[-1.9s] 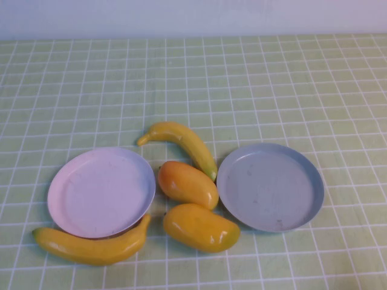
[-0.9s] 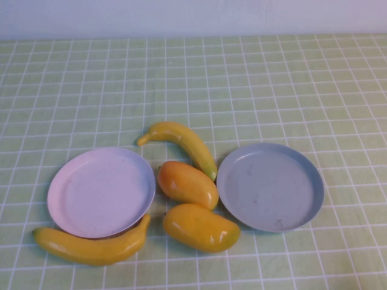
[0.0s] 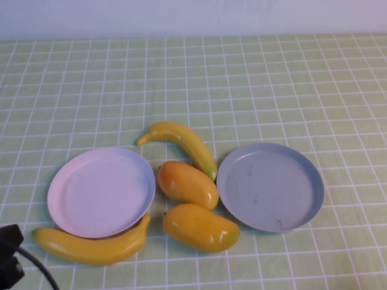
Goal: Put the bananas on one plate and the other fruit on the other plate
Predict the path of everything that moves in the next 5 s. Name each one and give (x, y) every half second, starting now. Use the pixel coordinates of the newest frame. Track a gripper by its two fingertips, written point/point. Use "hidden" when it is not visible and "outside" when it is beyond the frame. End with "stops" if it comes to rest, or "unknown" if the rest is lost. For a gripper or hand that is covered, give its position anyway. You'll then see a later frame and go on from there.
yellow mango: (201, 228) (201, 228) (201, 228) (201, 228) (201, 228) (201, 230) (199, 235) (154, 179) (89, 166) (78, 175) (79, 181)
robot's left gripper: (12, 235)/(12, 235) (78, 194)/(78, 194) (171, 214)/(171, 214) (199, 203)/(194, 245) (206, 202)/(196, 244) (210, 213)/(199, 253) (208, 224)/(200, 255) (170, 166)/(186, 192) (66, 152)/(94, 162) (67, 167)/(97, 178) (75, 124)/(103, 140)

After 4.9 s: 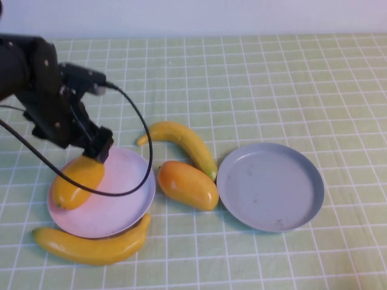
yellow mango: (79, 182) (79, 179) (76, 179) (73, 179) (70, 179) stops
orange-red mango: (188, 185) (188, 185) (185, 187) (182, 188) (178, 190) (138, 158) (100, 184) (102, 189) (102, 200) stops
robot's left gripper: (70, 144)/(101, 157) (165, 121)/(173, 152) (203, 168)/(195, 197) (200, 176)/(190, 203) (190, 177)/(185, 203) (139, 136)/(162, 157) (94, 165)/(121, 178) (94, 169)/(125, 181) (104, 171)/(109, 173) (112, 127)/(112, 127) (61, 192)/(62, 192)

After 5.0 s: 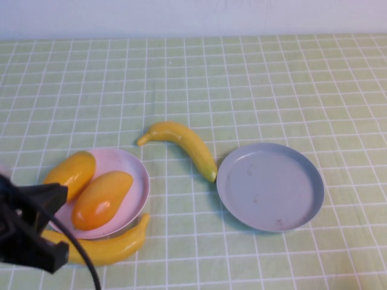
robot's left gripper: (61, 192)/(62, 192) (61, 223)/(61, 223) outside outside outside stops
robot's right gripper: outside outside outside outside outside outside outside outside (355, 183)/(355, 183) (187, 237)/(188, 235) (113, 281)/(110, 252)

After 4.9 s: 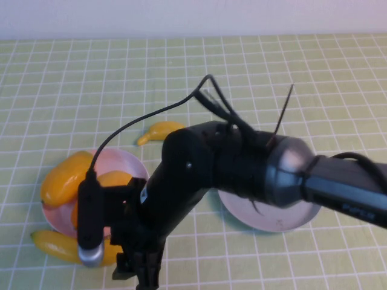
yellow banana: (92, 249) (92, 250) (93, 253) (98, 233) (106, 177) (189, 171) (290, 177) (286, 185) (284, 186) stops
robot's right gripper: (121, 274)/(119, 246) (109, 272)/(105, 245) (121, 275)/(117, 248) (120, 272)/(117, 251) (93, 222)/(98, 199) (221, 159)/(237, 150) (275, 190)/(294, 186) (271, 200)/(290, 197) (268, 173)/(293, 163) (195, 134)/(212, 118) (182, 155)/(200, 137)

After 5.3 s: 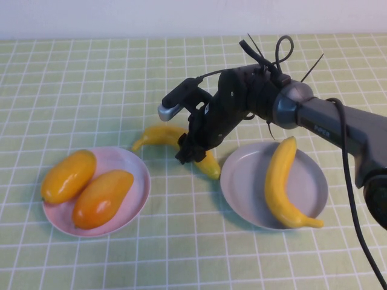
yellow banana: (183, 146) (189, 109) (249, 159) (252, 172) (254, 181) (256, 185) stops
robot's right gripper: (186, 158)/(198, 146) (191, 123)/(207, 117) (246, 172)/(266, 173) (245, 192)/(264, 193) (255, 190)/(275, 189) (256, 190)/(282, 189) (267, 159)/(294, 159) (354, 177)/(354, 176) outside outside outside

